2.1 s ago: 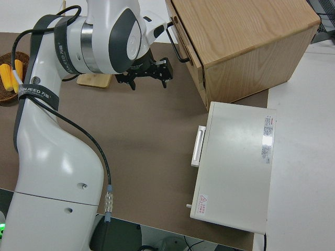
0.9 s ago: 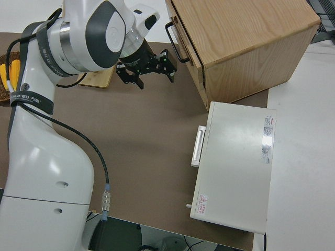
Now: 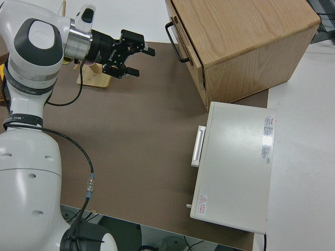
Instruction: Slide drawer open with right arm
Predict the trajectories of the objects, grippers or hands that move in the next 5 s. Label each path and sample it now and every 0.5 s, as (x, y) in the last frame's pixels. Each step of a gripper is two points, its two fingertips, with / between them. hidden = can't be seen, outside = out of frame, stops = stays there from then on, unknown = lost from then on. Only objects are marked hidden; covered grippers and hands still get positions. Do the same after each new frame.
wooden drawer with black handle: (222, 34) (222, 34) (222, 34) (222, 34) (222, 34) (222, 34) (222, 34) (222, 34) (220, 35) (217, 36) (214, 37)
robot's right gripper: (155, 54)/(141, 73) (151, 43)/(145, 65) (154, 37)/(153, 59) (162, 39)/(164, 58) (171, 39)/(175, 57) (172, 37)/(177, 54) (173, 35)/(177, 52) (176, 35)/(178, 48) (177, 40)/(178, 43) (177, 40)/(178, 43) (171, 42)/(172, 45)

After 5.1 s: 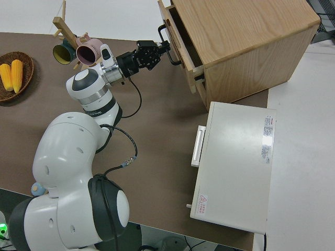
wooden drawer with black handle: (214, 37) (200, 43) (184, 49) (171, 55) (159, 60) (153, 63) stops
small green carton: hidden (192, 53) (179, 58) (165, 63) (154, 68) (148, 71) stops
robot's right gripper: (170, 42)/(171, 46) (156, 48)/(157, 51) (137, 56)/(138, 59) (121, 63)/(123, 66) (106, 70)/(108, 73) (106, 71)/(107, 73) (106, 71)/(107, 73) (93, 71)/(101, 82) (92, 73)/(101, 86) (93, 77)/(95, 90) (94, 76)/(89, 89)

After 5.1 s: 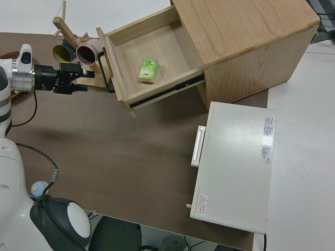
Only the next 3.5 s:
robot's right gripper: (95, 76)/(88, 88) (102, 76)/(85, 85) (118, 78)/(94, 82) (134, 82)/(105, 79) (152, 83)/(122, 81) (163, 86)/(133, 85) (167, 90)/(137, 88) (170, 92)/(140, 89)

